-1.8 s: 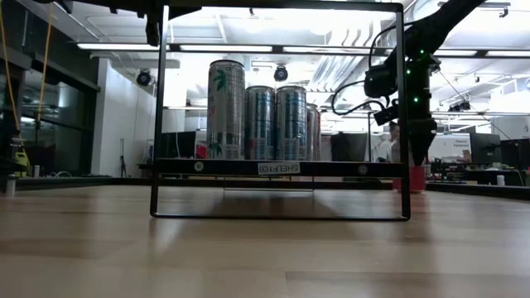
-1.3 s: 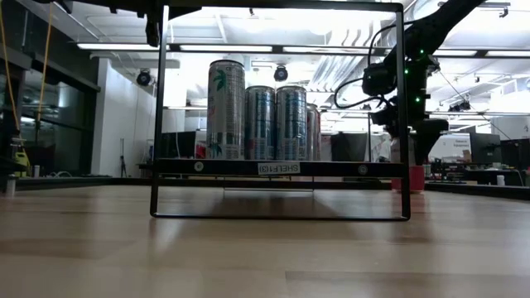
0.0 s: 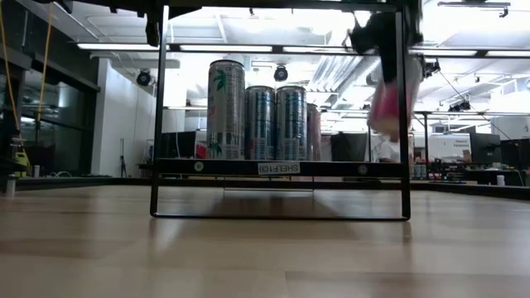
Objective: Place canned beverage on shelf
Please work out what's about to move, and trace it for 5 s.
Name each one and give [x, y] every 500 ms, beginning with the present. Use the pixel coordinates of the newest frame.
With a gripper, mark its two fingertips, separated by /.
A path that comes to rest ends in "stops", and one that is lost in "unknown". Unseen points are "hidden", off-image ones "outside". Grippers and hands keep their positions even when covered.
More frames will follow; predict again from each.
pink and white can: [396, 97] [320, 69] [305, 109] [299, 115] [296, 115] [296, 115] [296, 115] [295, 115] [289, 112] [282, 110] [272, 110]
robot's right gripper: [389, 86]/[399, 99] [313, 58]/[328, 75] [297, 112]/[314, 115] [291, 114]/[309, 119] [303, 59]/[301, 72] [333, 65]/[336, 81] [320, 115]/[321, 116] [311, 106]/[311, 106] [313, 99]/[313, 99] [319, 102]/[319, 102] [305, 122]/[305, 122]

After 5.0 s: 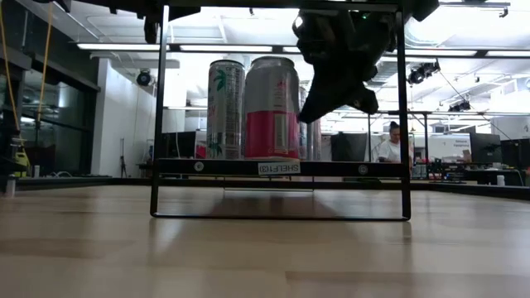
pink and white can: [272, 110] [248, 109] [229, 108] [223, 108] stops
robot's left gripper: [202, 9]/[202, 9] [202, 8]/[202, 8] [201, 7]/[201, 7] [200, 3]/[200, 3] outside outside stops
robot's right gripper: [305, 122]/[305, 122] [281, 114]/[281, 114] [263, 107]/[263, 107] [276, 103]/[276, 103] [339, 47]/[339, 47] [315, 10]/[315, 10] [314, 14]/[314, 14] [314, 12]/[315, 22] outside/[316, 34] outside/[315, 26] outside

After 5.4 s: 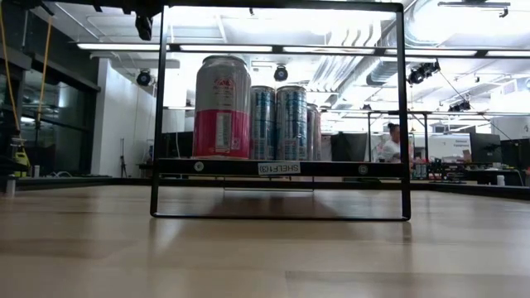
tall silver palm tree can: hidden hidden hidden hidden hidden [527, 60] [384, 52] [309, 64] [340, 78] [342, 90] [335, 103]
robot's right gripper: outside outside outside outside outside outside [375, 5]/[375, 34] [311, 43]/[317, 62] [346, 57]/[351, 71] [346, 69]/[351, 81] [340, 85]/[346, 97]

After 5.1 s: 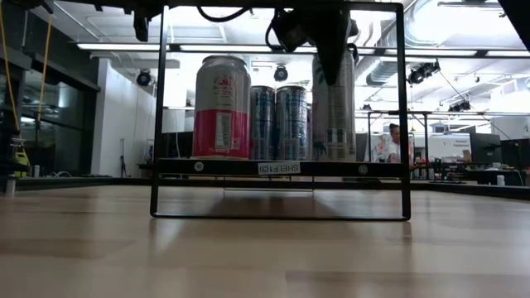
robot's right gripper: [334, 84]/[342, 98] [326, 81]/[331, 97] [328, 45]/[328, 63] [330, 13]/[333, 31] outside/[346, 18] [368, 19]/[373, 36] [377, 30]/[383, 50] [376, 31]/[383, 50] [375, 32]/[382, 51] [402, 47]/[405, 60] [389, 100]/[390, 101]

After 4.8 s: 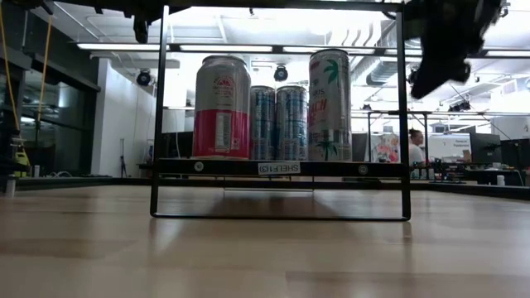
tall silver palm tree can: [330, 107] [330, 107] [313, 106] [284, 107] [272, 109] [268, 110] stops
robot's left gripper: [192, 4]/[192, 4] [192, 4]/[192, 4] [192, 4]/[192, 4] [192, 4]/[192, 4] [192, 4]/[192, 4] [198, 13]/[198, 13] [199, 10]/[199, 10] [195, 2]/[195, 2] outside outside outside
robot's right gripper: [413, 97]/[413, 98] [359, 103]/[359, 103] [339, 123]/[339, 123] [304, 122]/[304, 122] [294, 120]/[294, 120] [286, 109]/[286, 109] [283, 106]/[283, 106] [292, 102]/[292, 102] [328, 10]/[328, 10] outside outside

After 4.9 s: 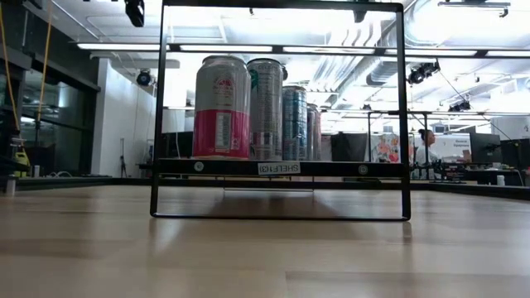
robot's right gripper: outside outside outside outside outside outside outside outside outside [316, 7]/[316, 7] [316, 12]/[316, 12]

